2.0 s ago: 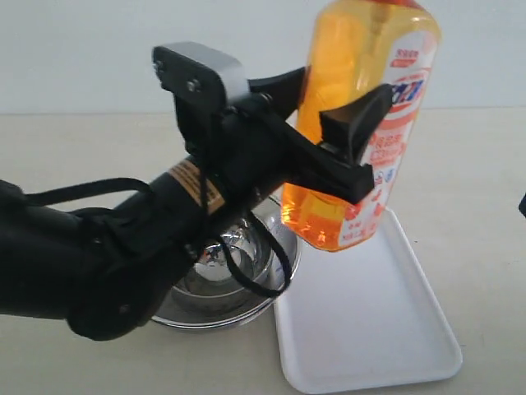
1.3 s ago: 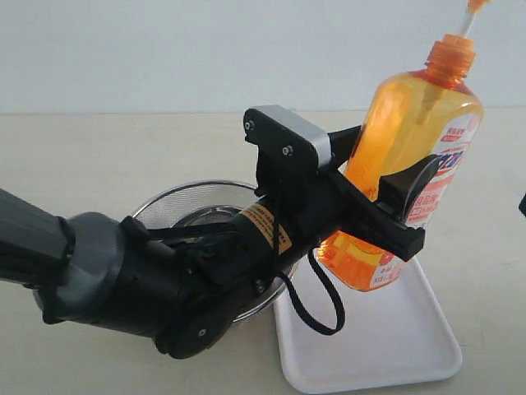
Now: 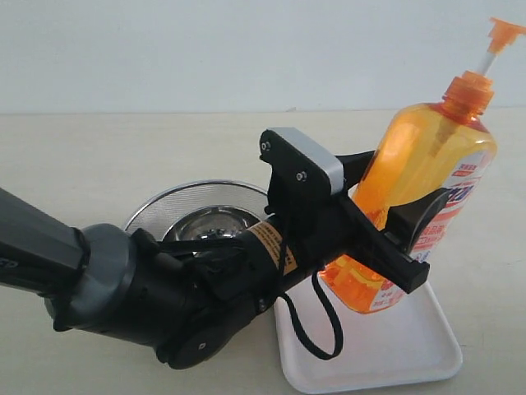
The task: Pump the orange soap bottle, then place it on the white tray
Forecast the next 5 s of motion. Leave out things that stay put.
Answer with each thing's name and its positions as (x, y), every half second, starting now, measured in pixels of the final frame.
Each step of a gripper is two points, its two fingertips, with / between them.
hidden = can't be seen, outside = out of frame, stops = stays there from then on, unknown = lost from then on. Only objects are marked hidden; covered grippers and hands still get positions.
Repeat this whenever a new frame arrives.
orange soap pump bottle: (415, 193) (416, 190) (417, 186) (413, 179) (413, 176) (404, 187) (392, 204) (383, 207) (371, 207) (381, 204) (384, 205)
robot's left gripper: (385, 156)/(444, 191) (387, 154)/(446, 189) (387, 150)/(447, 186) (380, 145)/(439, 179) (377, 152)/(435, 185) (372, 168)/(428, 203) (358, 184)/(411, 223) (348, 195)/(399, 233) (332, 185)/(401, 231) (323, 188)/(393, 242) (302, 191)/(370, 255)
robot's right gripper: outside outside (521, 58)/(521, 58) (471, 36)/(471, 36) (449, 35)/(449, 35) (413, 62)/(413, 62) (404, 77)/(404, 77) (386, 92)/(386, 92) (384, 93)/(384, 93) (402, 97)/(402, 97) (407, 87)/(407, 87)

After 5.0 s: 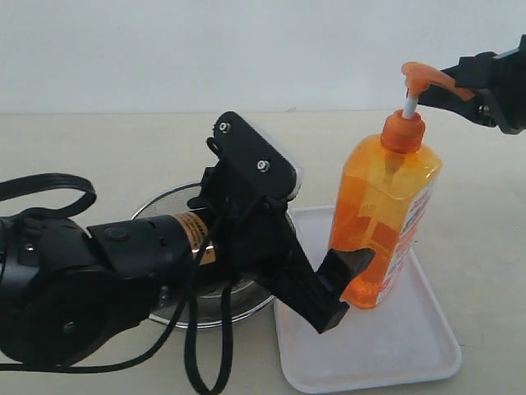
robot's left gripper: (302, 191)/(370, 255) (246, 183)/(315, 254) (107, 187)/(140, 233) (38, 207)/(40, 212) outside outside outside outside outside stops
robot's right gripper: (407, 87)/(407, 87) (486, 58)/(486, 58) (496, 55)/(496, 55) (495, 55)/(495, 55) (494, 55)/(494, 55) (493, 55)/(493, 55) (493, 55)/(493, 55) (493, 55)/(493, 55) (492, 55)/(492, 55) (492, 55)/(492, 55) (469, 56)/(469, 56)

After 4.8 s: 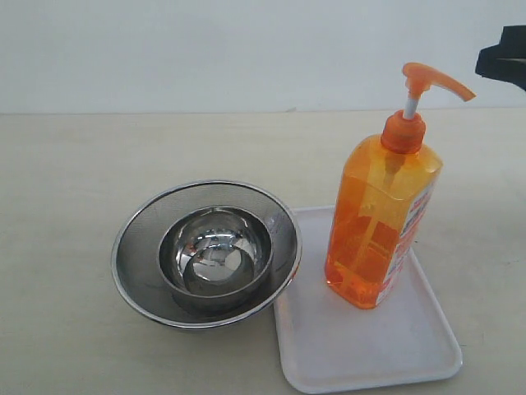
robot's right gripper: (479, 59)/(479, 59) outside outside outside outside (524, 170)/(524, 170) outside outside (502, 217)/(502, 217) (452, 212)/(520, 166) (413, 162)/(484, 133)

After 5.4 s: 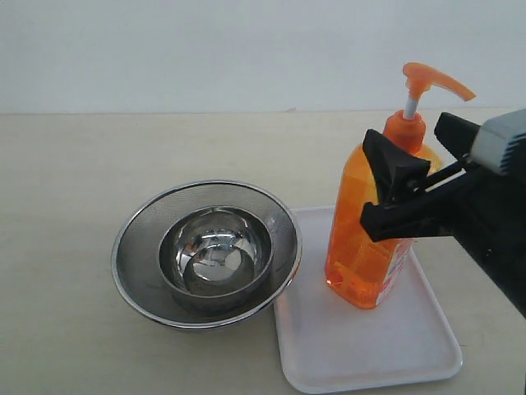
orange soap pump bottle: (384, 205) (383, 205) (377, 206) (376, 211) (371, 212) (353, 211) (344, 206) (348, 205) stops
robot's right gripper: (370, 135)/(438, 117) (369, 127)/(418, 120) (373, 125)/(411, 119) (364, 125)/(401, 111) (356, 142)/(385, 121) (332, 143)/(357, 120) (328, 138)/(354, 117) (321, 156)/(372, 125) (326, 148)/(377, 126) (352, 138)/(409, 115) (408, 206)/(451, 190)

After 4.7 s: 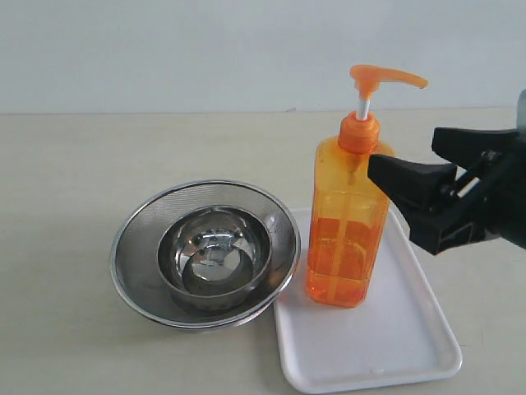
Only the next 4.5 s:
robot's right gripper: (371, 159)/(429, 135) (445, 224)/(448, 223) (449, 232)/(449, 232) (482, 243)/(483, 243) outside outside outside stops

